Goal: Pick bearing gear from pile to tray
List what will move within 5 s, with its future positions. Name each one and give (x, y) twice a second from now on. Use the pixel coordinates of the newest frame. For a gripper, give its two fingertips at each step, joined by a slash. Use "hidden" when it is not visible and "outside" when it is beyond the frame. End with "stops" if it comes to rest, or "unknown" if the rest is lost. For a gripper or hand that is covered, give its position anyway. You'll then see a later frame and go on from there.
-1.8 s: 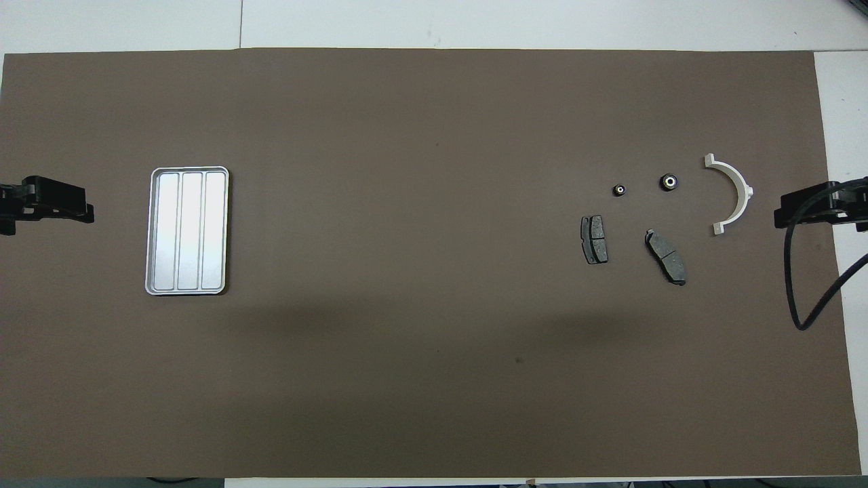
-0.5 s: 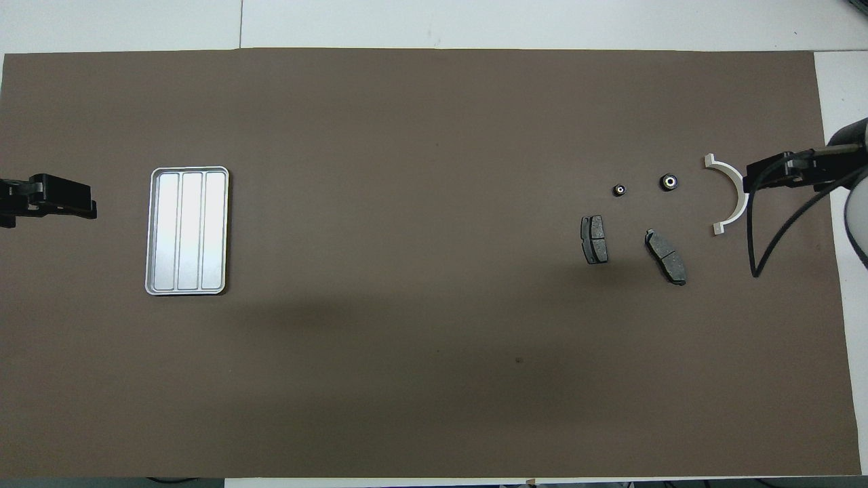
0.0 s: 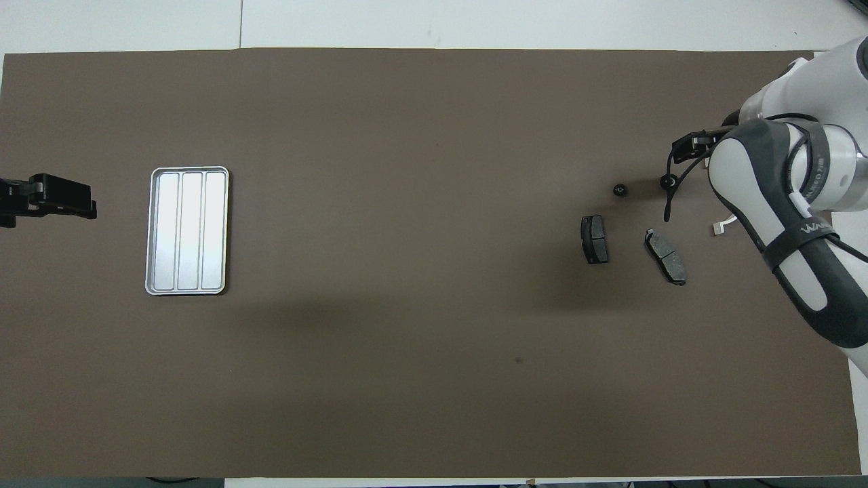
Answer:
robot's left gripper: (85, 208)/(8, 217) (84, 208)/(7, 218) (85, 209)/(8, 218) (87, 210)/(10, 219) (92, 216)/(17, 226) (94, 222)/(19, 232) (94, 221)/(20, 231) (100, 223)/(28, 234) (112, 225)/(42, 240) (147, 229)/(80, 244) (170, 227)/(106, 244)
robot's right gripper: (725, 155)/(679, 158) (693, 160)/(651, 164) (689, 166)/(649, 172) (700, 170)/(658, 176) (693, 176)/(653, 182) (679, 179)/(662, 182) (703, 158)/(684, 160) (551, 180)/(528, 180) (447, 207)/(427, 206) (426, 212)/(408, 211) (423, 219)/(406, 218)

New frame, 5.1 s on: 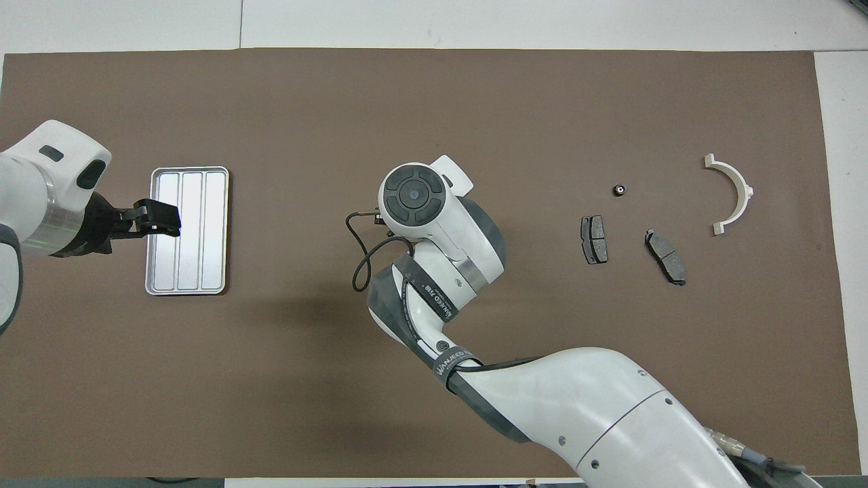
larger black bearing gear: hidden hidden (418, 224) (418, 224) (418, 224) hidden hidden hidden hidden (247, 206) (178, 218)
robot's left gripper: (171, 227)/(107, 243) (179, 222)/(116, 242) (291, 217)/(235, 238) (403, 220)/(355, 239) (418, 198)/(375, 221) (435, 215)/(394, 236) (436, 214)/(399, 233) (424, 218)/(409, 226) (370, 194)/(355, 203) (242, 213)/(223, 219) (171, 229)/(151, 233)
robot's right gripper: (426, 221)/(409, 220) (442, 218)/(410, 216) (576, 141)/(526, 143) (648, 159)/(609, 165) (646, 183)/(609, 191) (640, 192)/(604, 199) (625, 195)/(617, 197) (656, 171)/(647, 173) (615, 165)/(605, 166) (505, 206)/(496, 205) (431, 231)/(422, 231)

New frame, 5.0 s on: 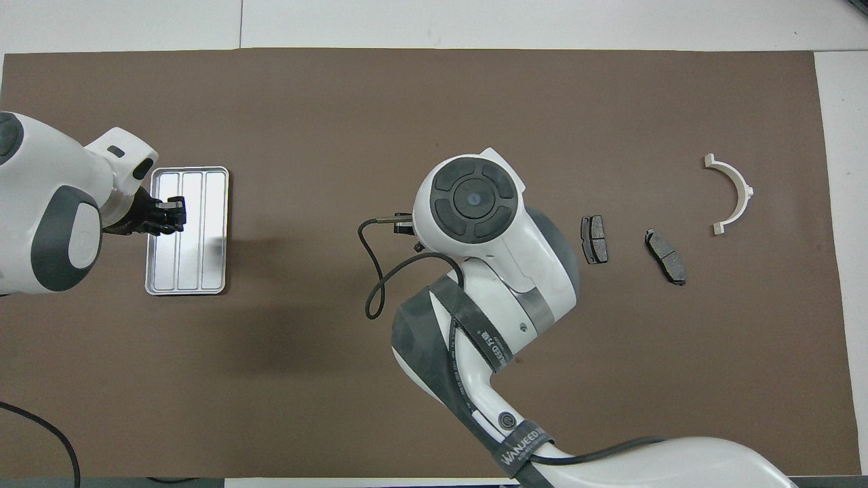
larger black bearing gear: (178, 218) (186, 247) (189, 254) (189, 259) (189, 260) (189, 260) hidden hidden (189, 260) stops
robot's left gripper: (171, 229)/(151, 233) (186, 248)/(168, 252) (194, 255)/(177, 259) (196, 254)/(179, 259) (202, 255)/(174, 262) (201, 217)/(151, 228) (327, 193)/(278, 216) (428, 215)/(385, 236) (417, 217)/(383, 235) (420, 216)/(393, 231) (414, 220)/(404, 225)
robot's right gripper: (431, 231)/(422, 231) (416, 233)/(408, 233) (415, 236)/(407, 236) (428, 240)/(401, 238) (491, 185)/(439, 181) (678, 130)/(624, 142) (794, 171)/(724, 184) (814, 216)/(744, 226) (821, 219)/(750, 228) (813, 219)/(743, 228) (813, 222)/(743, 231)

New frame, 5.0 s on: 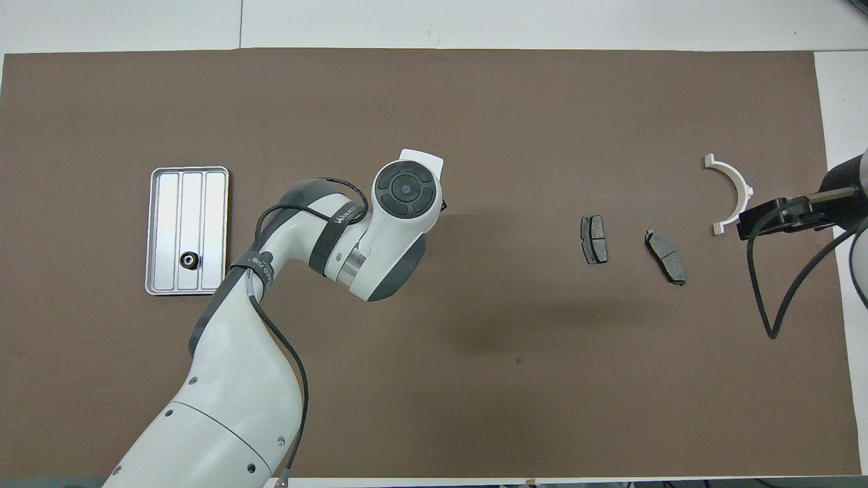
robot's left gripper: (414, 220)/(404, 225) (358, 205)/(348, 211) (217, 205)/(204, 209) (179, 208)/(167, 210) (179, 204)/(167, 208) (185, 208)/(174, 212) (196, 202)/(155, 216) (151, 195)/(97, 214) (99, 237)/(33, 259) (105, 234)/(38, 247) (113, 213)/(46, 224)

